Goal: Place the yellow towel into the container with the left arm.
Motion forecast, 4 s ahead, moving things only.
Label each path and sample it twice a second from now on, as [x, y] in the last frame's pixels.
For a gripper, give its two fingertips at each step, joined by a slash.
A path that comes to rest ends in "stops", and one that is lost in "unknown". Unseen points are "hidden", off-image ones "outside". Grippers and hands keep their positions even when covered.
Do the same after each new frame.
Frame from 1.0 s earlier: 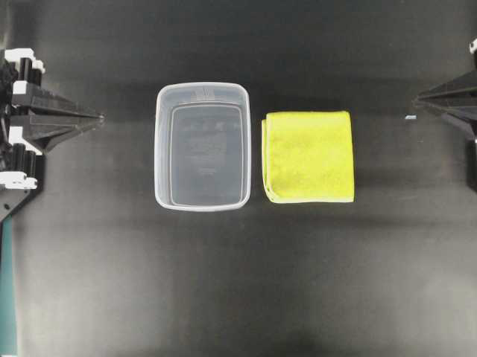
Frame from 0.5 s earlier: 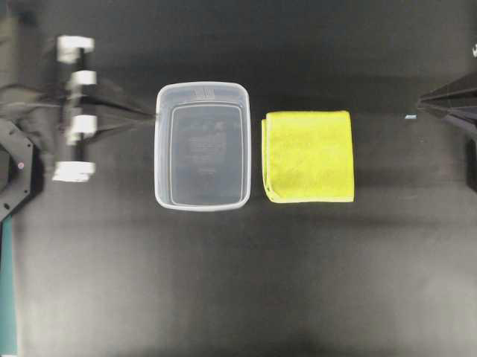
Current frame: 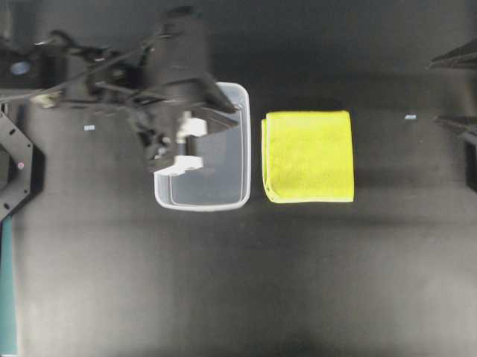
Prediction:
yellow towel: [308, 157] [308, 157] [308, 157] [308, 158] [312, 154] [248, 140] [206, 141] [200, 147] [201, 154]
robot's left gripper: [240, 102]/[242, 124] [307, 108]/[307, 160] [318, 119]/[317, 165] [309, 136]/[307, 169] [325, 148]/[324, 156] [269, 115]/[268, 125] [202, 125]/[201, 134] [198, 132]/[197, 140] [206, 112]/[202, 163]
robot's right gripper: [441, 126]/[434, 57] outside outside outside outside outside outside outside outside

